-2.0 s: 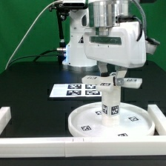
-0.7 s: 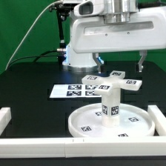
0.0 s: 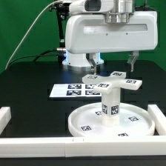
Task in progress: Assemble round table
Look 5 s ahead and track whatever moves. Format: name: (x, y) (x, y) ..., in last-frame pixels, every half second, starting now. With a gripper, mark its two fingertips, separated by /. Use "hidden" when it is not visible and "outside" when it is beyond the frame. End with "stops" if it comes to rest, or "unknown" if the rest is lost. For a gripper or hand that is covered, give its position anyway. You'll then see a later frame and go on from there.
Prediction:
gripper: (99, 73)/(126, 71) (94, 80)/(122, 78) (96, 81)/(123, 79) (96, 85)/(123, 83) (100, 84)/(119, 83) (104, 83)/(121, 85) (107, 82)/(116, 87) (103, 76)/(119, 81) (103, 72)/(128, 74) (103, 73)/(132, 72) (103, 75)/(127, 71)

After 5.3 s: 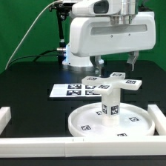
gripper: (102, 75)/(126, 71) (97, 80)/(124, 76) (102, 84)/(128, 80) (103, 84)/(121, 82) (102, 84)/(122, 83) (102, 83)/(120, 84) (103, 83)/(120, 85) (102, 78)/(127, 79) (100, 73)/(129, 70) (98, 75)/(123, 71) (95, 78)/(116, 73)

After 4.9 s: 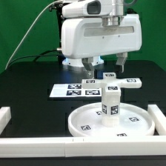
gripper: (95, 77)/(116, 73) (99, 83)/(119, 79) (97, 86)/(118, 82) (99, 84)/(116, 83) (100, 83)/(120, 83) (102, 81)/(119, 84) (107, 81)/(117, 84) (105, 78)/(122, 82) (104, 73)/(131, 72) (100, 74)/(129, 72) (97, 77)/(123, 73)

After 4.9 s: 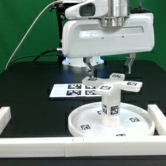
gripper: (96, 77)/(123, 74) (96, 79)/(123, 76) (98, 83)/(125, 79) (103, 81)/(113, 80) (108, 80)/(108, 80) (109, 69)/(119, 68) (101, 71)/(122, 68) (93, 71)/(122, 69) (93, 72)/(122, 72) (94, 75)/(122, 75) (97, 78)/(124, 79)

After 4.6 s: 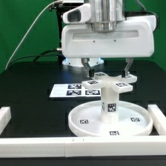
gripper: (94, 77)/(122, 78) (97, 78)/(125, 79) (96, 80)/(124, 81) (98, 80)/(126, 81) (101, 79)/(129, 80) (98, 80)/(127, 80) (98, 82)/(126, 83) (101, 83)/(121, 83) (102, 84)/(121, 85) (106, 84)/(117, 87) (110, 83)/(112, 88)

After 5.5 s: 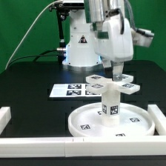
gripper: (109, 77)/(116, 82) (104, 70)/(127, 71) (103, 72)/(132, 70) (97, 74)/(127, 72) (95, 80)/(125, 78) (100, 83)/(129, 82) (100, 89)/(129, 89) (102, 89)/(122, 89) (103, 89)/(121, 91) (106, 88)/(118, 92) (106, 86)/(120, 93)

